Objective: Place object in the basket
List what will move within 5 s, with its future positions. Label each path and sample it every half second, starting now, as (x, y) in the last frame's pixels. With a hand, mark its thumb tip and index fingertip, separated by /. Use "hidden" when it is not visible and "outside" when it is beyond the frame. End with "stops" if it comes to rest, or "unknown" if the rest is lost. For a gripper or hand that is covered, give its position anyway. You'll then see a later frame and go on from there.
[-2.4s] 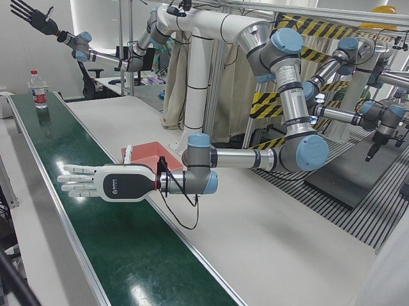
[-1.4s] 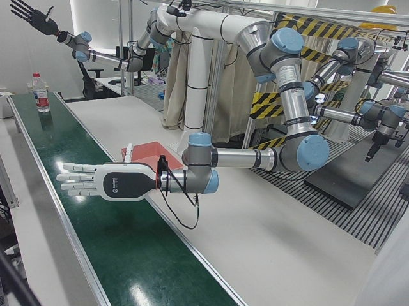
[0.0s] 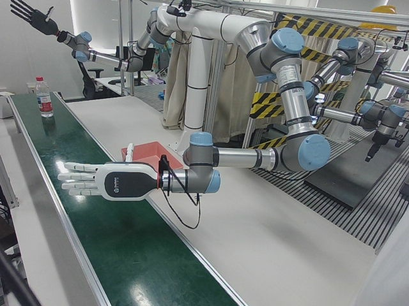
clear water bottle with red cap: (44, 99) (46, 101) (47, 102) (48, 104) (49, 106) (51, 108) (53, 110) (54, 112) (56, 114) (57, 116) (59, 118)

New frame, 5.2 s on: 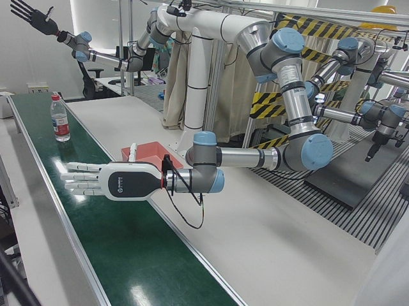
clear water bottle with red cap: (60, 119) (62, 122) (64, 124) (66, 127) (68, 130) (70, 133) (72, 136) (74, 140) (77, 143) (79, 147) (81, 150)
right robot hand (white): (134, 144)/(68, 165) (133, 140)/(67, 160) (131, 137)/(67, 157) (127, 136)/(67, 156) (123, 134)/(65, 153) (120, 131)/(60, 148) (116, 128)/(55, 142) (116, 129)/(55, 143) (114, 131)/(54, 146) (110, 134)/(52, 150) (107, 137)/(51, 153)

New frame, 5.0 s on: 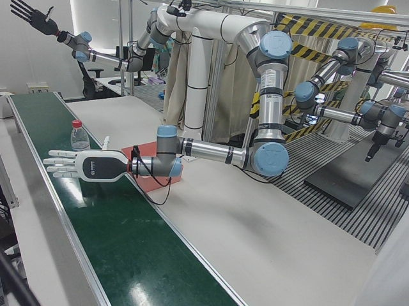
clear water bottle with red cap: (81, 150) (85, 151) (88, 152) (93, 146) (100, 132) (114, 123) (134, 118) (139, 123) (141, 130) (140, 144) (144, 153)
right robot hand (white): (107, 137)/(50, 153) (106, 137)/(61, 148) (104, 137)/(72, 144) (105, 131)/(81, 135) (110, 119)/(87, 122) (123, 110)/(102, 113) (142, 105)/(124, 109) (149, 102)/(126, 108) (153, 100)/(123, 108) stops

